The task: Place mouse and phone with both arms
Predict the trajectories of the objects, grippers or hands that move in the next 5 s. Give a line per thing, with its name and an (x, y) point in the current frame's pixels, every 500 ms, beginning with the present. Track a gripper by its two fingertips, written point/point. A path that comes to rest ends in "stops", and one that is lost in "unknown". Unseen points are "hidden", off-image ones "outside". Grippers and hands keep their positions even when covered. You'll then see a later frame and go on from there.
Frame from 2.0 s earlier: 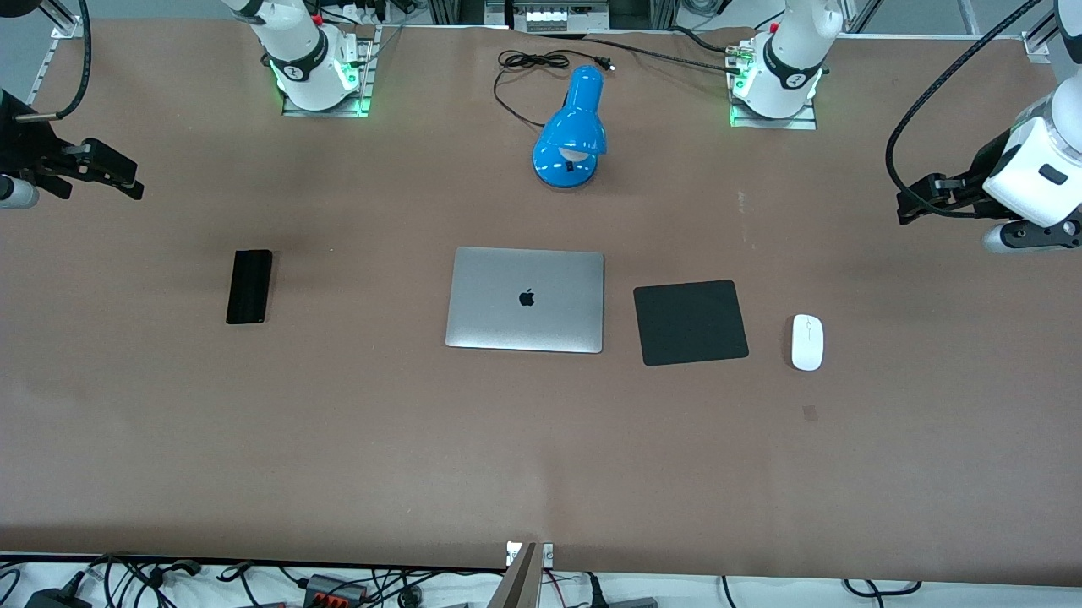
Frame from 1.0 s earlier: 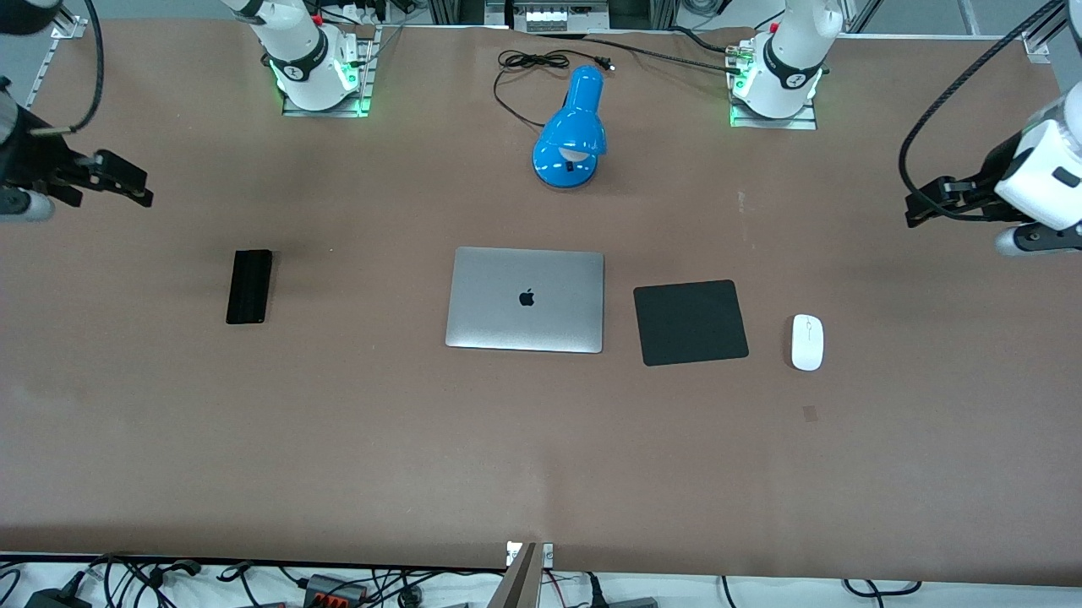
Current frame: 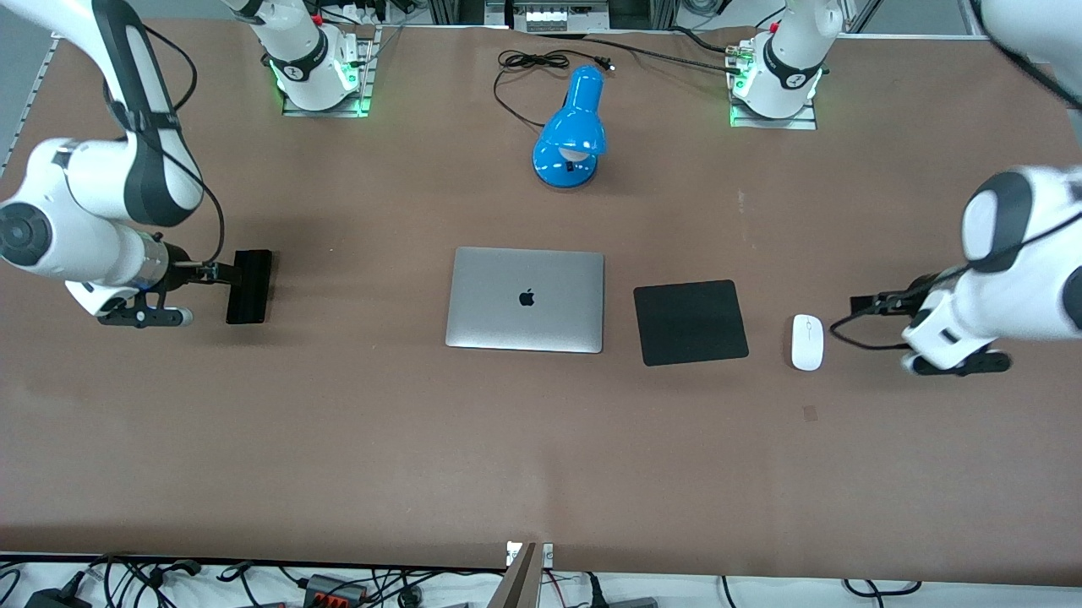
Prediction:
black phone: (250, 287) (250, 287) (250, 287) (250, 287) (250, 287) (250, 287) (250, 287) (250, 287) (252, 282) (265, 294) (320, 298)
white computer mouse: (806, 341) (806, 341) (806, 341) (806, 341) (806, 341) (806, 341) (801, 339) (771, 328) (721, 314) (707, 317) (705, 317)
robot's left gripper: (854, 305)/(909, 302) (811, 317)/(859, 318) (800, 334)/(846, 342) (789, 335)/(833, 346) (784, 332)/(827, 343) (783, 331)/(825, 341) (787, 332)/(815, 340) (757, 321)/(785, 329) (705, 308)/(734, 311) (689, 309)/(716, 313) (714, 307)/(760, 311)
robot's right gripper: (187, 278)/(235, 280) (197, 291)/(241, 292) (209, 292)/(250, 295) (220, 296)/(261, 298) (225, 295)/(266, 296) (226, 294)/(267, 295) (228, 292)/(269, 293) (230, 290)/(271, 291) (234, 285)/(267, 286) (242, 296)/(277, 294) (326, 304)/(362, 306)

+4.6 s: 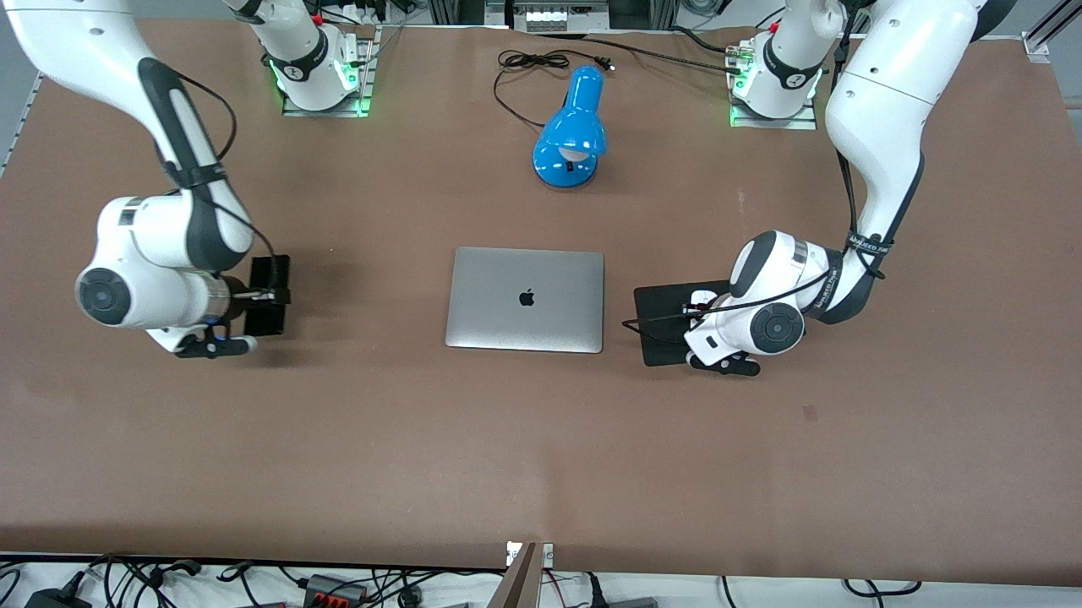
black phone: (267, 296) (328, 299) (389, 302) (405, 301) (414, 298) stops
robot's left gripper: (688, 310)/(717, 313) (724, 306)/(771, 309) (862, 261)/(926, 256) (899, 235)/(966, 223) (851, 210)/(918, 201) (856, 223)/(921, 214) (872, 224)/(937, 213) (877, 236)/(942, 225) (891, 236)/(952, 225) (909, 207)/(972, 202) (921, 181)/(991, 178)
robot's right gripper: (248, 299)/(284, 297) (335, 303)/(371, 306) (379, 302)/(413, 307) (386, 302)/(420, 306) (396, 299)/(430, 302) (389, 308)/(433, 312) (272, 310)/(330, 311) (126, 314)/(188, 323) (49, 294)/(118, 296) (68, 259)/(134, 261) (82, 215)/(147, 216)

